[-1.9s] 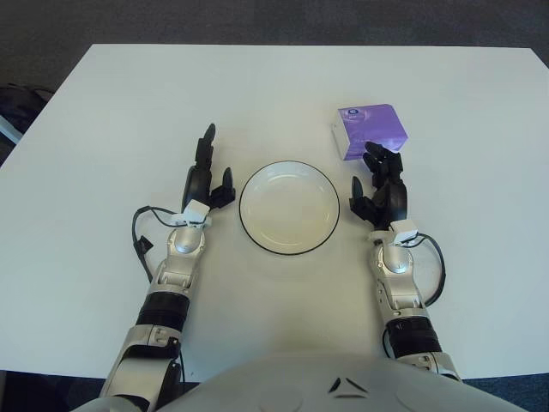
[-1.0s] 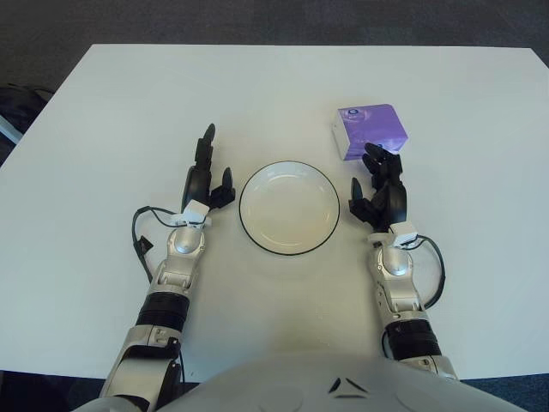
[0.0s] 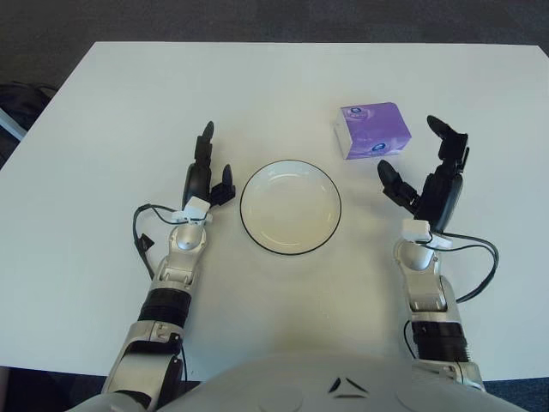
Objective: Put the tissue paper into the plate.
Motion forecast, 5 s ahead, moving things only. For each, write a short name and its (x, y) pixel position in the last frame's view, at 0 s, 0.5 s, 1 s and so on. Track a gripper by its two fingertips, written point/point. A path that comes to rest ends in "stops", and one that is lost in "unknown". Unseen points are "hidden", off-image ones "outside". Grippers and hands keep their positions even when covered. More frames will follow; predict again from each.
left gripper: (227, 166)/(211, 123) (227, 163)/(210, 121) (227, 161)/(210, 119) (228, 159)/(209, 117) (228, 157)/(209, 115) stops
right gripper: (382, 162)/(430, 118) (390, 138)/(443, 86) (400, 101)/(448, 40) (400, 85)/(431, 21) (392, 89)/(403, 25) (384, 93)/(376, 29) (382, 106)/(359, 44) (390, 122)/(358, 67) (400, 130)/(359, 82) (402, 131)/(357, 82) (403, 133)/(357, 85)

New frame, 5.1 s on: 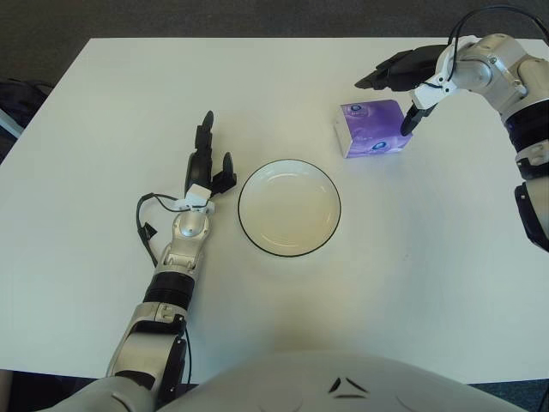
right gripper: (403, 134)/(357, 85) (395, 134)/(352, 81) (381, 144)/(347, 89) (373, 151)/(341, 97) (372, 153)/(341, 99) (370, 155)/(341, 100) (370, 156)/(341, 102) (369, 156)/(343, 107) (366, 154)/(346, 107) (363, 152)/(346, 107) (361, 147)/(345, 101)

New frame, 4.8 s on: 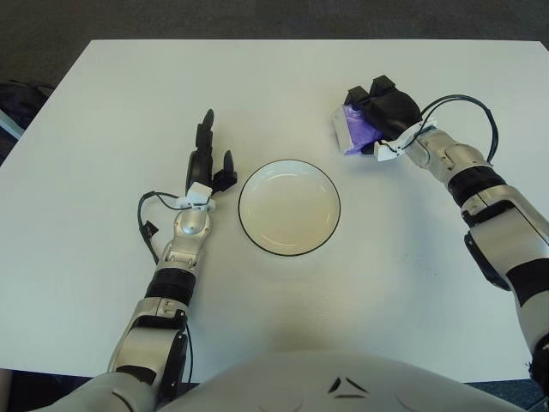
purple tissue pack: (370, 126) (366, 114) (359, 89) (351, 76) (338, 98) (321, 134) (304, 171) (300, 191) stops
right gripper: (363, 151)/(346, 106) (359, 142)/(344, 93) (351, 123)/(338, 62) (342, 114)/(331, 45) (334, 136)/(317, 67) (326, 170)/(298, 105) (318, 205)/(279, 142) (322, 223)/(272, 162) (323, 227)/(270, 167) (321, 226)/(270, 166) (317, 225)/(270, 165)

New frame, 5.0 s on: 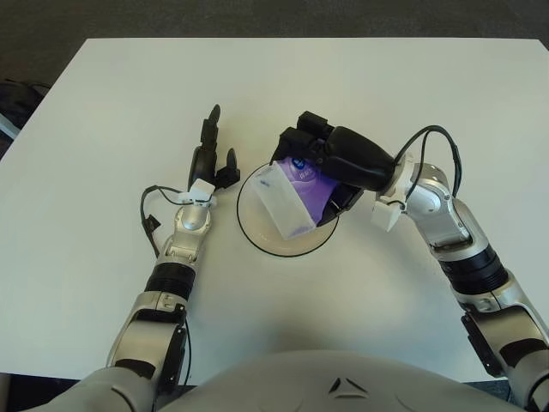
purple tissue pack: (298, 191) (294, 185) (280, 207) (279, 210) stops
right gripper: (317, 225)/(270, 165) (310, 217)/(262, 144) (309, 208)/(264, 139) (311, 205)/(266, 138) (314, 205)/(267, 134) (321, 182)/(281, 104) (335, 153)/(312, 79) (350, 124)/(346, 56) (362, 106)/(372, 46) (359, 126)/(368, 80) (359, 140)/(367, 96)

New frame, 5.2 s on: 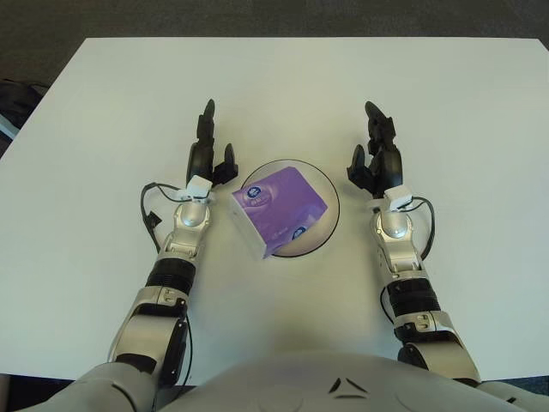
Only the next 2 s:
right gripper: (359, 146)/(368, 103) (359, 159)/(369, 118) (362, 158)/(372, 121) stops

